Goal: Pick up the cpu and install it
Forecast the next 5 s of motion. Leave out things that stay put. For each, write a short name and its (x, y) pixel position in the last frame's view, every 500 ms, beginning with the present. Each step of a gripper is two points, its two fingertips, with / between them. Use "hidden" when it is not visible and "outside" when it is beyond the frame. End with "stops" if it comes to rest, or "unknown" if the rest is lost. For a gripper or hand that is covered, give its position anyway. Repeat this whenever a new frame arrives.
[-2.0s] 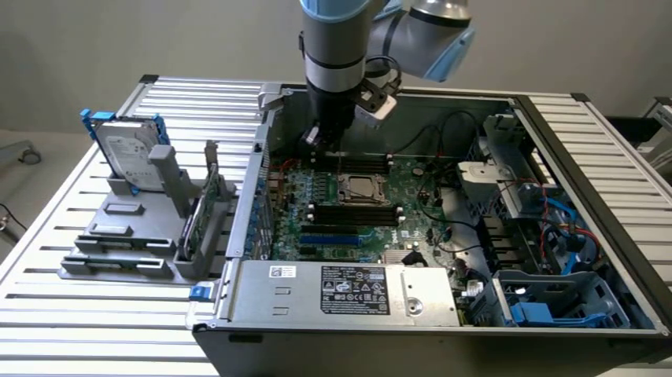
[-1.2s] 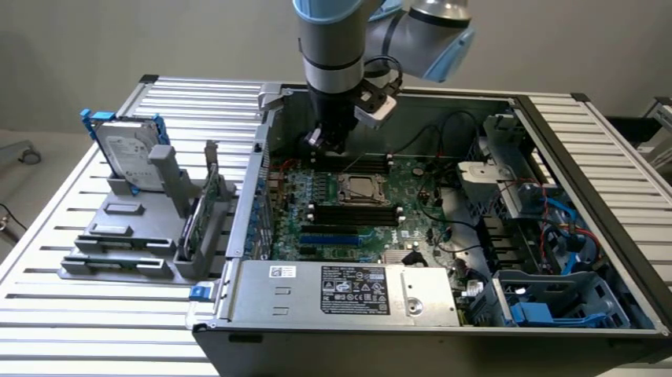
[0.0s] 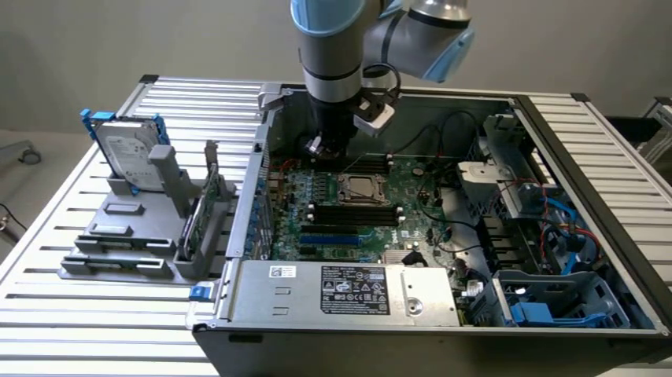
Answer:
gripper: (339, 158)/(339, 158) (339, 162)/(339, 162) (340, 165)/(340, 165) (340, 167)/(341, 166) (342, 168)/(342, 168) stops

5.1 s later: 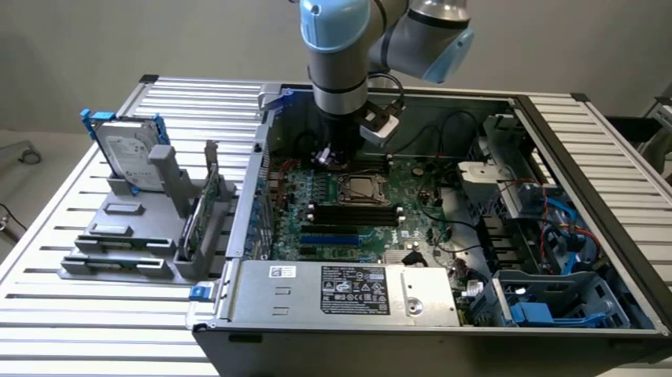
gripper: (347, 170)/(347, 169) (347, 170)/(348, 170) (348, 170)/(348, 170) (349, 171)/(349, 171) (350, 171)/(350, 171) (352, 171)/(352, 171) (353, 171)/(354, 171) (355, 171)/(355, 171) stops

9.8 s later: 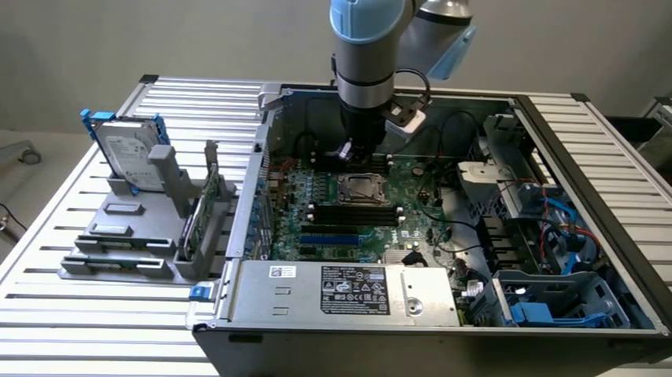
gripper: (365, 164)/(365, 164) (363, 164)/(363, 163) (364, 165)/(364, 165) (365, 168)/(365, 168) (364, 167)/(364, 167) (358, 169)/(358, 168) (355, 169)/(356, 169) stops

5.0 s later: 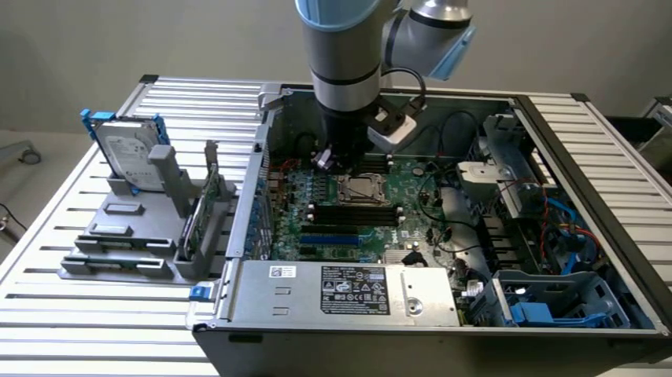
gripper: (353, 174)/(353, 173) (352, 176)/(352, 176) (350, 179)/(350, 179) (346, 182)/(347, 182) (347, 185)/(347, 185) (346, 187)/(346, 187) (345, 189)/(345, 188) (343, 190)/(343, 190) stops

